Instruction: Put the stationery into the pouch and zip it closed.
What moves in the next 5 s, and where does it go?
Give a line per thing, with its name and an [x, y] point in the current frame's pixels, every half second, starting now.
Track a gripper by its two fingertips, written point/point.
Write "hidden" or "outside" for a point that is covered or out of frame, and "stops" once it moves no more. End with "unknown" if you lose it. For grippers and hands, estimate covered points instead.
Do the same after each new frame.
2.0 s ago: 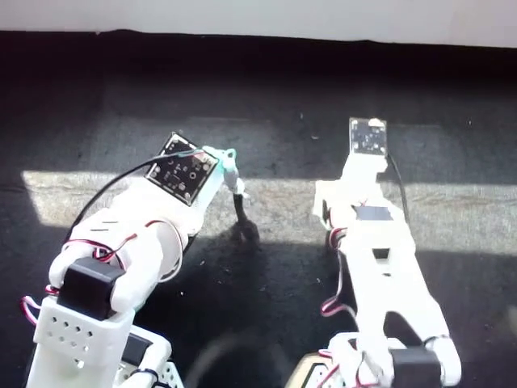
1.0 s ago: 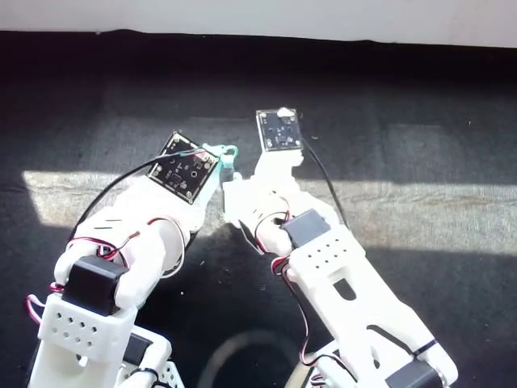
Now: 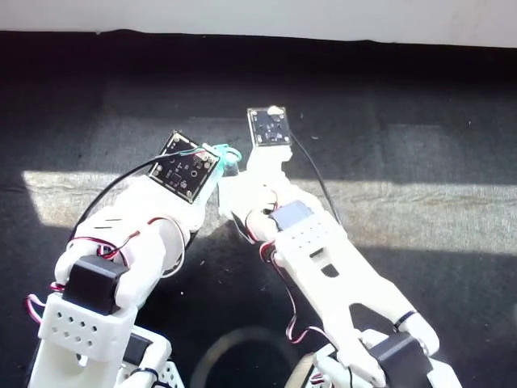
right gripper: [230, 175]/[248, 169] [225, 176]/[238, 168] [253, 171]/[263, 165] [240, 180]/[254, 176] [227, 190]/[246, 187] [227, 177]/[245, 175] [221, 166]/[246, 157] [216, 163]/[234, 156] [220, 159]/[232, 153] [232, 152]/[241, 147] [233, 153]/[241, 148]

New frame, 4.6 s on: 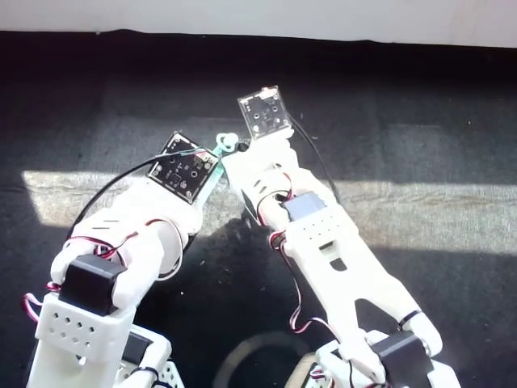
white and teal zip pouch: [174, 227] [171, 226] [164, 221] [184, 192] [220, 167] [238, 167] [247, 177] [248, 188] [249, 200] [236, 199] [202, 181]
left gripper: [183, 205]/[191, 211] [179, 204]/[188, 209] [171, 205]/[180, 211] [184, 182]/[193, 188] [219, 145]/[234, 154] [210, 130]/[236, 140] [181, 130]/[210, 138] [167, 149]/[194, 157] [154, 168]/[177, 176] [142, 180]/[163, 187] [133, 182]/[152, 186]
right gripper: [234, 150]/[243, 145] [233, 154]/[241, 149] [236, 165]/[243, 160] [284, 139]/[292, 134] [295, 135]/[303, 132] [311, 139]/[318, 136] [328, 148]/[336, 147] [323, 166]/[331, 164] [317, 183]/[326, 181] [300, 183]/[309, 180] [266, 156]/[277, 151]

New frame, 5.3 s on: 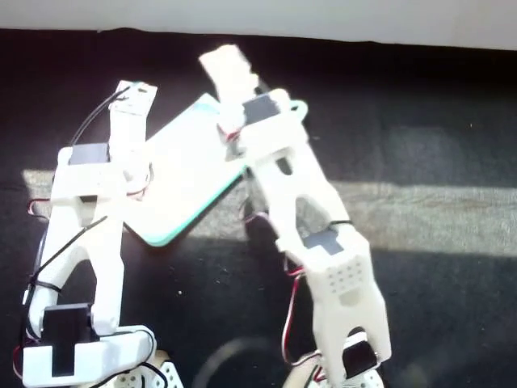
left gripper: [128, 183]/[145, 186] [123, 171]/[141, 173] [119, 158]/[137, 161] [115, 146]/[133, 148] [148, 154]/[165, 158] [166, 179]/[183, 186] [158, 200]/[174, 209] [142, 217]/[158, 226] [104, 209]/[122, 215] [101, 179]/[118, 180] [152, 176]/[169, 180]
right gripper: [245, 139]/[257, 133] [269, 134]/[280, 129] [293, 128]/[303, 125] [317, 123]/[326, 121] [330, 119]/[340, 118] [320, 125]/[332, 123] [289, 134]/[303, 128] [264, 141]/[277, 132] [271, 138]/[280, 131] [305, 129]/[313, 124] [313, 148]/[321, 143]

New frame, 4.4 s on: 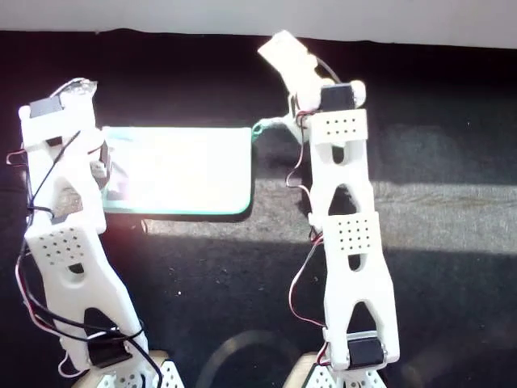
white and teal zip pouch: [172, 171] [174, 170] [175, 170] [175, 170] [184, 164] [199, 155] stops
left gripper: [90, 179]/[108, 179] [142, 177]/[159, 180] [175, 181]/[191, 186] [180, 194]/[196, 199] [182, 206]/[197, 211] [181, 217]/[195, 221] [171, 192]/[187, 199] [158, 215]/[172, 220] [145, 238]/[156, 241] [137, 255]/[147, 256] [138, 261]/[148, 263]
right gripper: [303, 125]/[311, 120] [311, 144]/[319, 139] [315, 150]/[323, 145] [311, 138]/[320, 133] [317, 131]/[325, 126] [327, 128]/[336, 124] [326, 129]/[339, 123] [340, 169]/[353, 166] [354, 209]/[366, 209] [359, 242]/[371, 244] [352, 265]/[362, 268]

